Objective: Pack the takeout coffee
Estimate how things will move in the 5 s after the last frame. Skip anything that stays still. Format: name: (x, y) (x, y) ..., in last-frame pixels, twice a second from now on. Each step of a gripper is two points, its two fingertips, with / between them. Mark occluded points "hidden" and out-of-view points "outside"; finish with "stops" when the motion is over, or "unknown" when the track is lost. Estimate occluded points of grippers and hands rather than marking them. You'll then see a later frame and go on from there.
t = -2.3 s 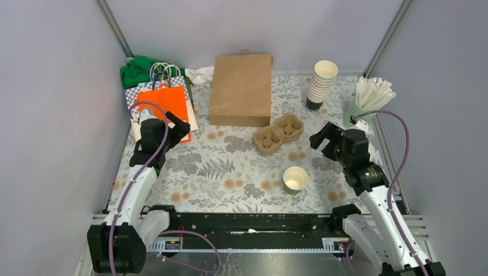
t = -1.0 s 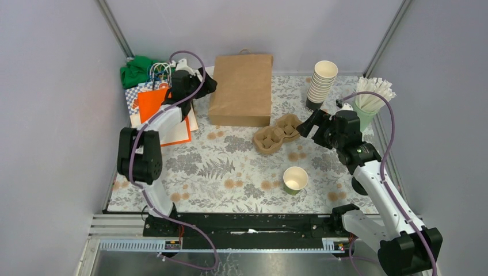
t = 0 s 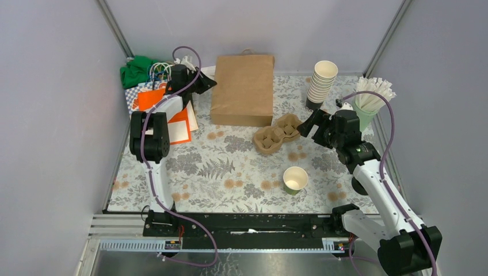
brown paper bag: (242, 90) (237, 94) (224, 99) (205, 101) (208, 104) (220, 107) (218, 108) (217, 108) (217, 108) (217, 108) (213, 98)
robot's left gripper: (216, 83)/(216, 83) (214, 81)/(214, 81) (205, 104)/(205, 104) (188, 106)/(188, 106) (192, 115)/(192, 115) (203, 131)/(203, 131) (205, 147)/(211, 146) (194, 138)/(214, 133) (174, 97)/(198, 92) (183, 90)/(202, 88) (191, 85)/(191, 85)
robot's right gripper: (298, 127)/(315, 135) (275, 121)/(291, 126) (249, 130)/(262, 134) (232, 134)/(243, 139) (232, 132)/(237, 135) (231, 139)/(236, 143) (237, 143)/(246, 148) (248, 128)/(267, 134) (252, 111)/(274, 117) (255, 113)/(277, 119) (249, 95)/(272, 102)

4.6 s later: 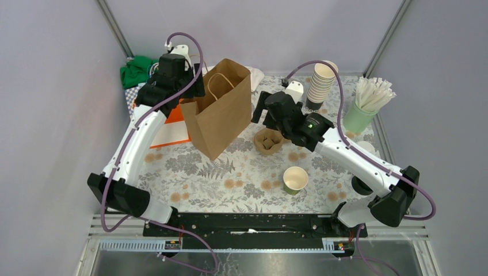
brown paper bag: (217, 108) (211, 95) (218, 100) (216, 103) (223, 115) (226, 115) (224, 112) (225, 112) (230, 113) (235, 117) (233, 118)
robot's left gripper: (184, 88)/(202, 87) (189, 81)/(189, 81) (193, 85)/(193, 85) (192, 89)/(192, 89) (190, 102)/(190, 102) (200, 98)/(200, 98) (198, 97)/(198, 97) (197, 97)/(197, 97) (200, 99)/(200, 99) (207, 103)/(207, 103) (208, 106)/(208, 106)
robot's right gripper: (255, 112)/(278, 118) (243, 91)/(266, 98) (225, 82)/(248, 88) (236, 101)/(250, 104) (255, 125)/(273, 128) (252, 119)/(273, 115) (233, 84)/(233, 84) (207, 102)/(207, 102) (220, 115)/(220, 115) (231, 133)/(231, 133) (216, 139)/(216, 139)

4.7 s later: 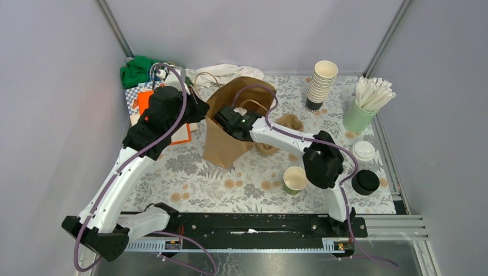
brown paper bag: (236, 120) (229, 116) (222, 111) (216, 107) (212, 105) (208, 102) (206, 101) stops
robot's left gripper: (208, 105)/(208, 105) (206, 106)/(206, 106) (187, 98)/(187, 98) (196, 96)/(196, 96) (188, 96)/(188, 95) (178, 87)/(179, 87) (173, 85)/(194, 79) (228, 136)/(246, 136) (236, 151)/(254, 151) stops
robot's right gripper: (225, 147)/(225, 147) (220, 125)/(220, 125) (244, 119)/(244, 119) (205, 100)/(213, 101) (208, 92)/(225, 88) (251, 108)/(273, 103) (264, 133)/(283, 125) (270, 134)/(287, 127) (271, 136)/(286, 129) (274, 134)/(284, 130) (275, 131)/(284, 127)

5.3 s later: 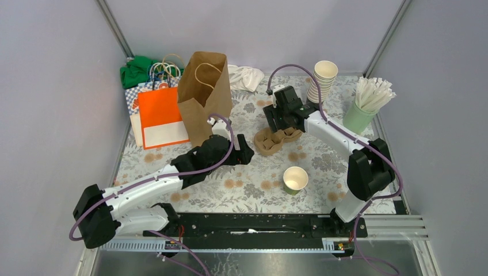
robot's left gripper: (235, 152)/(253, 152) (236, 151)/(254, 152) (236, 152)/(254, 153) (238, 153)/(256, 154) (246, 158)/(258, 156) (246, 152)/(255, 148) (249, 153)/(255, 149) (250, 153)/(255, 150) (251, 154)/(255, 151) (254, 152)/(258, 149) (256, 151)/(258, 148)
robot's right gripper: (272, 127)/(286, 121) (274, 134)/(286, 129) (277, 132)/(285, 129) (277, 129)/(286, 126) (278, 135)/(288, 133) (275, 131)/(285, 129) (274, 135)/(286, 132) stops

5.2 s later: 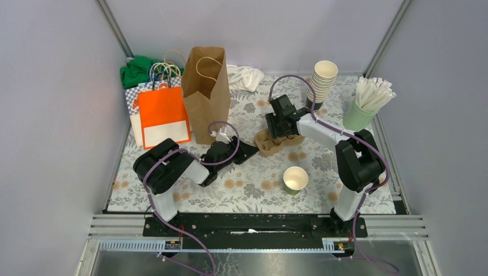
pulp cup carrier: (279, 137) (279, 137) (279, 137) (279, 137) (280, 137) (280, 136) (281, 136) (282, 133) (288, 120) (298, 123) (300, 128)
pulp cup carrier: (279, 140) (279, 140) (279, 140) (279, 140) (280, 140) (280, 140) (282, 140) (284, 139) (291, 136) (301, 133) (301, 133)
robot's left gripper: (255, 151)/(258, 148) (255, 152)/(259, 148) (256, 152)/(259, 149) (255, 151)/(259, 148) (256, 150)/(259, 146) (258, 148)/(260, 146) (259, 148)/(260, 147) (260, 146)/(261, 145) (264, 143)/(266, 142) (277, 145)/(281, 144) (241, 138)/(254, 136)
robot's right gripper: (273, 136)/(285, 133) (273, 136)/(285, 132) (273, 136)/(285, 133) (273, 136)/(285, 133) (273, 136)/(285, 133) (274, 136)/(284, 133) (277, 135)/(286, 132) (277, 130)/(286, 127) (283, 115)/(294, 113) (296, 117)/(307, 115) (299, 122)/(310, 120)

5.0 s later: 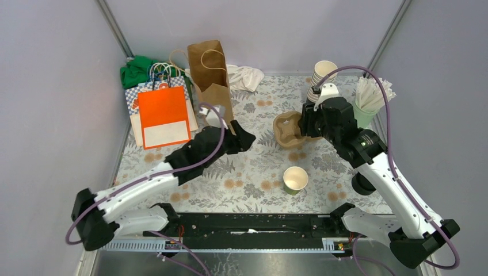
brown paper bag: (212, 89) (212, 89) (212, 89) (212, 91) (215, 97) (231, 115) (243, 137) (246, 142) (245, 142) stops
pulp cup carrier: (300, 128) (299, 127) (298, 128) (295, 125) (285, 116) (267, 100) (255, 96) (245, 105) (241, 114) (242, 120) (243, 126)
robot's left gripper: (242, 138)/(255, 136) (183, 101)/(203, 91) (178, 87)/(195, 78) (189, 78)/(198, 73) (197, 82)/(197, 82) (215, 100)/(215, 100) (229, 114)/(229, 114) (231, 119)/(231, 119) stops
robot's right gripper: (299, 122)/(310, 120) (297, 120)/(308, 118) (296, 121)/(306, 119) (295, 122)/(305, 120) (281, 113)/(290, 110) (264, 97)/(270, 92) (253, 93)/(258, 89) (239, 104)/(244, 101) (238, 113)/(243, 110) (241, 122)/(247, 118) (239, 130)/(246, 125)

